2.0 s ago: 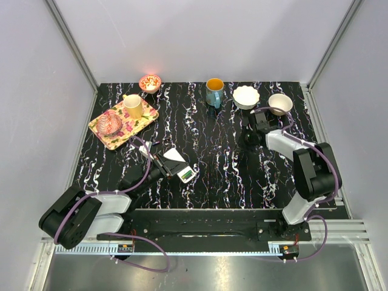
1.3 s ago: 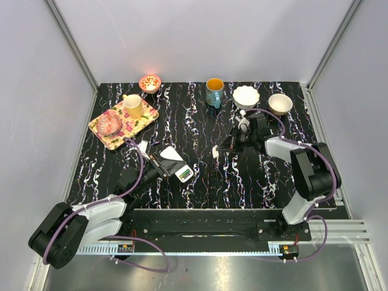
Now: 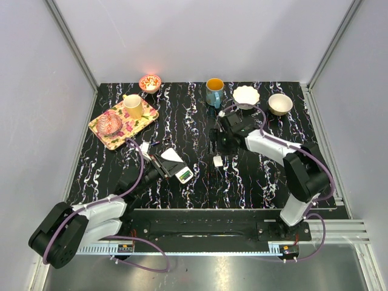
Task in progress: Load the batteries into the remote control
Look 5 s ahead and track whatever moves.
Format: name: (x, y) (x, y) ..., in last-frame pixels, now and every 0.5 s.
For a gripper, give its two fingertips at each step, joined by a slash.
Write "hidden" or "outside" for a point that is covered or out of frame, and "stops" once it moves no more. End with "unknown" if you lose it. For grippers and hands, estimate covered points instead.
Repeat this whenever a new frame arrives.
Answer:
white battery cover: (218, 161) (220, 163) (221, 164) (223, 165) (222, 165) (222, 164) (222, 162) (225, 161) (223, 162) (224, 157) (225, 153)
right gripper: (210, 153)/(222, 155) (212, 156)/(225, 158) (213, 159)/(227, 160) (215, 161)/(229, 163) (215, 161)/(231, 168) (216, 161)/(229, 165) (216, 161)/(229, 160) (215, 163)/(230, 158) (221, 169)/(233, 165) (224, 164)/(235, 162) (227, 159)/(237, 158)

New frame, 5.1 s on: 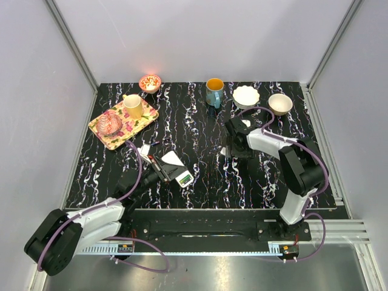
white remote control: (178, 169) (179, 171) (180, 170) (180, 169) (180, 169) (180, 169) (180, 169) (180, 169) (181, 167) (189, 155) (197, 156)
white battery cover: (226, 152) (225, 146) (224, 145) (224, 145) (224, 145) (224, 145) (224, 145) (224, 145) (226, 147) (234, 156) (227, 164)
left gripper: (187, 167)/(175, 177) (188, 169)/(176, 178) (190, 169)/(177, 178) (189, 168)/(177, 177) (189, 167)/(176, 176) (189, 167)/(176, 176) (189, 167)/(176, 176) (189, 167)/(176, 176) (190, 165)/(178, 174) (197, 153)/(185, 163) (204, 154)/(193, 163)
right gripper: (228, 158)/(237, 157) (231, 146)/(240, 147) (224, 147)/(235, 144) (221, 149)/(233, 144) (217, 149)/(231, 144) (216, 149)/(230, 144) (217, 149)/(230, 145) (218, 149)/(229, 145) (222, 150)/(231, 148) (230, 157)/(238, 155) (223, 168)/(230, 163)

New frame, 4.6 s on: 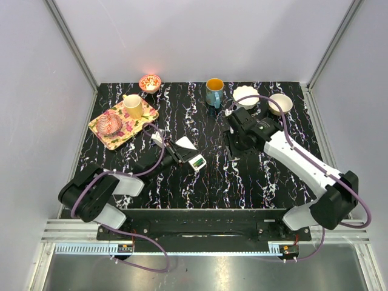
white remote control: (191, 153) (200, 157) stops
white battery cover: (234, 157) (224, 167) (217, 170) (215, 171) (213, 170) stops
left gripper: (199, 152)/(187, 161) (206, 155)/(195, 163) (209, 157)/(198, 166) stops
right gripper: (230, 159)/(238, 156) (220, 170)/(227, 166) (212, 174)/(220, 169) (210, 176)/(217, 169) (208, 176)/(216, 169) (207, 175)/(215, 168) (207, 174)/(215, 168) stops

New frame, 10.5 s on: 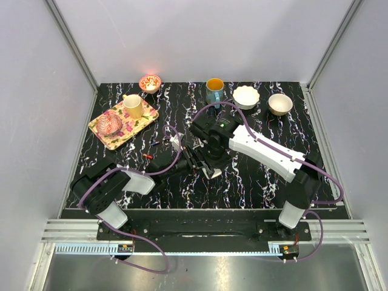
white battery cover: (215, 172) (215, 171) (215, 171) (215, 172) (215, 172) (215, 172) (216, 174) (217, 175) (218, 176) stops

